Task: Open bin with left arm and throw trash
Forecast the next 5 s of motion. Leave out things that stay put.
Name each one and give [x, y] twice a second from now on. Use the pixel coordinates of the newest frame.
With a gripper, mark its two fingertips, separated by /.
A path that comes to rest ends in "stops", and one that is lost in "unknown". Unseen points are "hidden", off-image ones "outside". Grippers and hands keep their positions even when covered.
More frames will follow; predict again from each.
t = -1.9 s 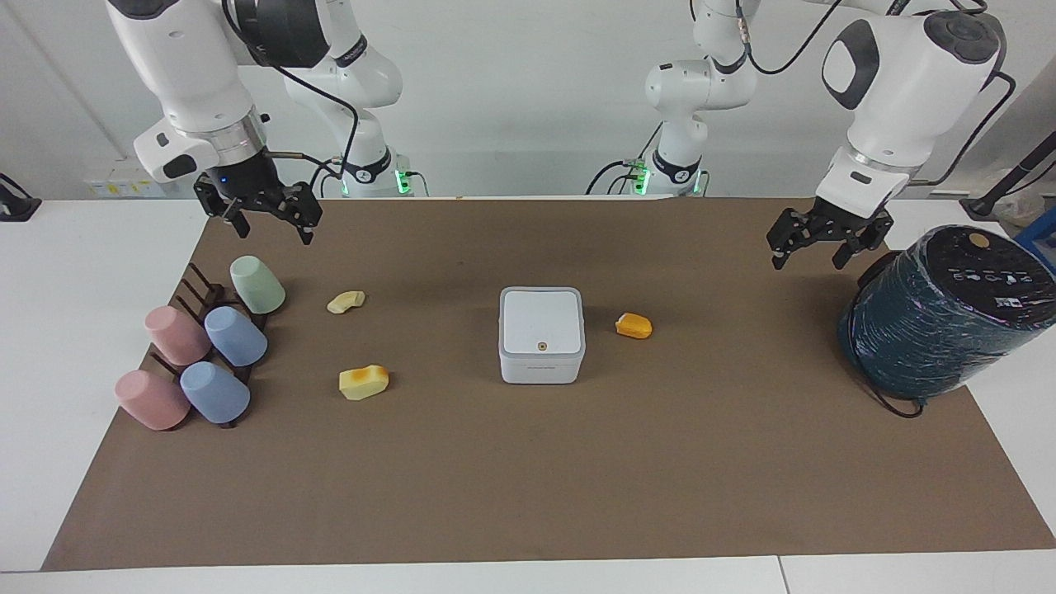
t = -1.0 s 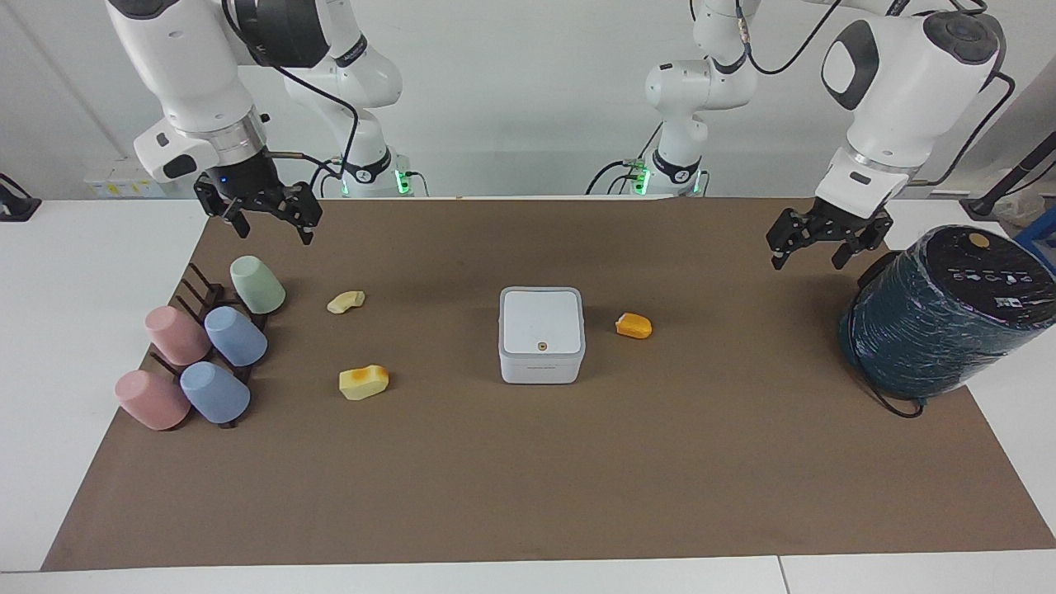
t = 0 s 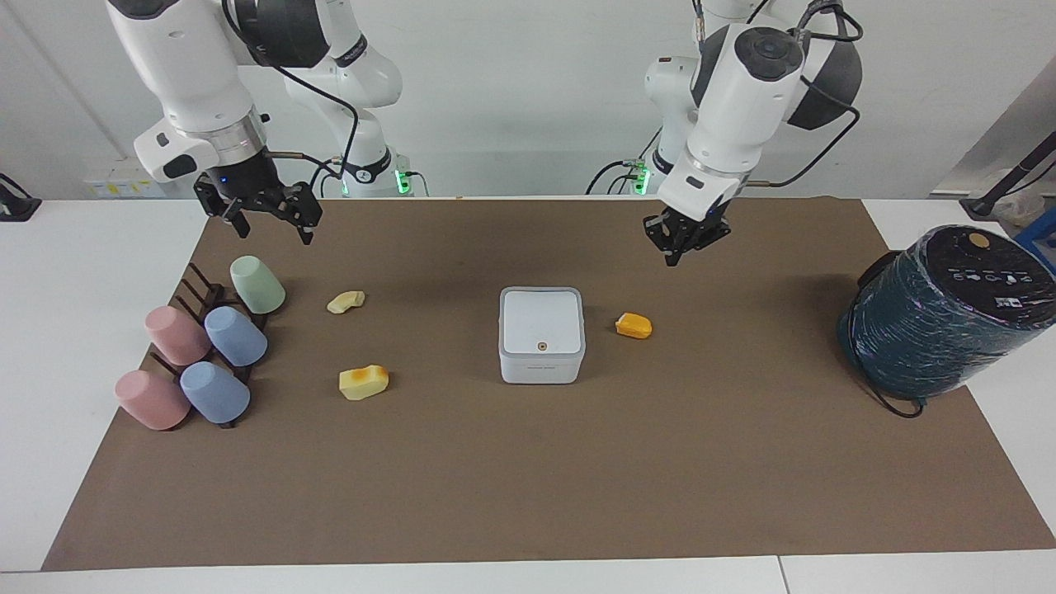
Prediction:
robot's left gripper: [671, 263]/[671, 263] [604, 293]/[605, 293] [559, 326]/[560, 326] [538, 336]/[538, 336] [535, 340]/[536, 340] [565, 315]/[566, 315] [618, 310]/[619, 310] [636, 333]/[650, 332] [621, 332]/[664, 331] [630, 333]/[671, 319] [631, 335]/[651, 306]
robot's right gripper: [248, 234]/[306, 240] [248, 234]/[306, 240] [248, 234]/[306, 240] [248, 234]/[306, 240] [258, 231]/[317, 237] [243, 251]/[299, 256] [268, 301]/[320, 304] [298, 300]/[345, 302] [317, 301]/[359, 303] [335, 300]/[348, 301] [354, 316]/[358, 317]

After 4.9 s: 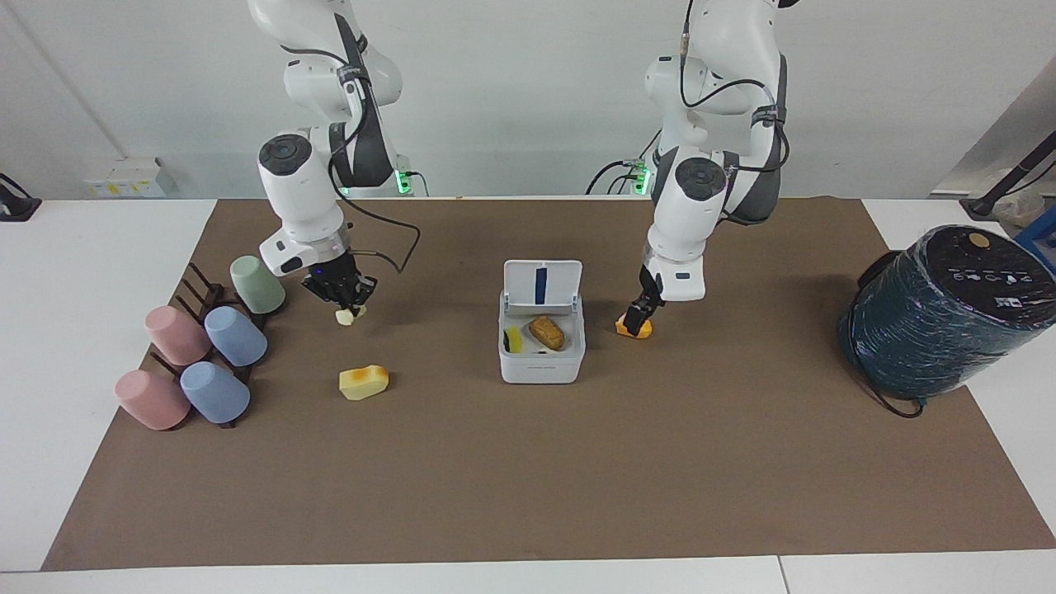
small pale food scrap: [348, 314] [382, 337] [461, 355] [525, 345] [545, 337] [543, 342] [542, 343] [541, 343] [540, 343] [530, 343] [530, 343]
orange food piece: [634, 327] [634, 327] [634, 328] [636, 330] [644, 334] [656, 336] [619, 328] [577, 311] [565, 313] [561, 348] [561, 348]
robot's left gripper: [634, 335]/[659, 308] [627, 340]/[637, 308] [630, 343]/[637, 314] [632, 340]/[635, 327] [645, 341]/[650, 325] [658, 347]/[662, 331] [626, 338]/[634, 323] [556, 310]/[573, 301] [552, 308]/[573, 304] [541, 305]/[587, 295] [615, 298]/[665, 288]
robot's right gripper: [348, 312]/[354, 313] [376, 337]/[381, 338] [470, 360]/[474, 362] [532, 346]/[536, 348] [540, 320]/[558, 331] [513, 316]/[551, 339] [414, 352]/[449, 377] [372, 355]/[398, 382] [352, 354]/[373, 381] [357, 372]/[372, 393] [355, 393]/[357, 395]

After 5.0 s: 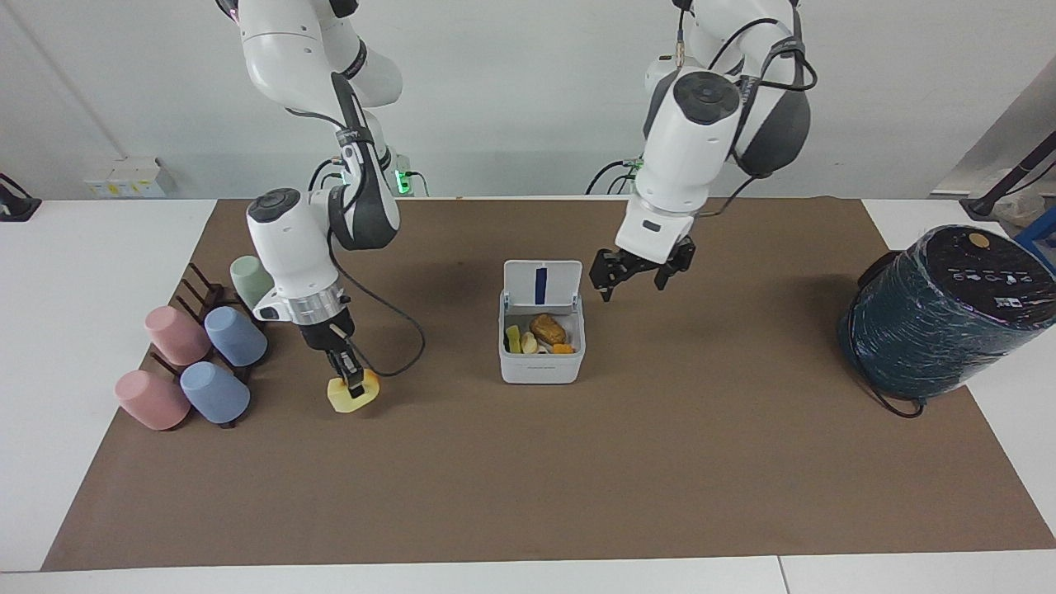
yellow food chunk: [353, 391] [415, 375] [500, 344] [548, 317] [543, 336] [547, 343] stops
robot's left gripper: [606, 298]/[656, 287] [715, 290]/[769, 286] [772, 260]/[829, 263] [762, 249]/[818, 251] [772, 241]/[828, 245] [779, 240]/[836, 245] [776, 256]/[833, 262] stops
robot's right gripper: [356, 392]/[358, 395] [415, 378]/[416, 379] [499, 348]/[501, 350] [549, 319]/[553, 321] [533, 310]/[558, 328] [535, 305]/[563, 324] [444, 269]/[480, 287] [320, 246]/[368, 256] [262, 241]/[316, 248] [232, 239]/[289, 244] [235, 238]/[292, 242]

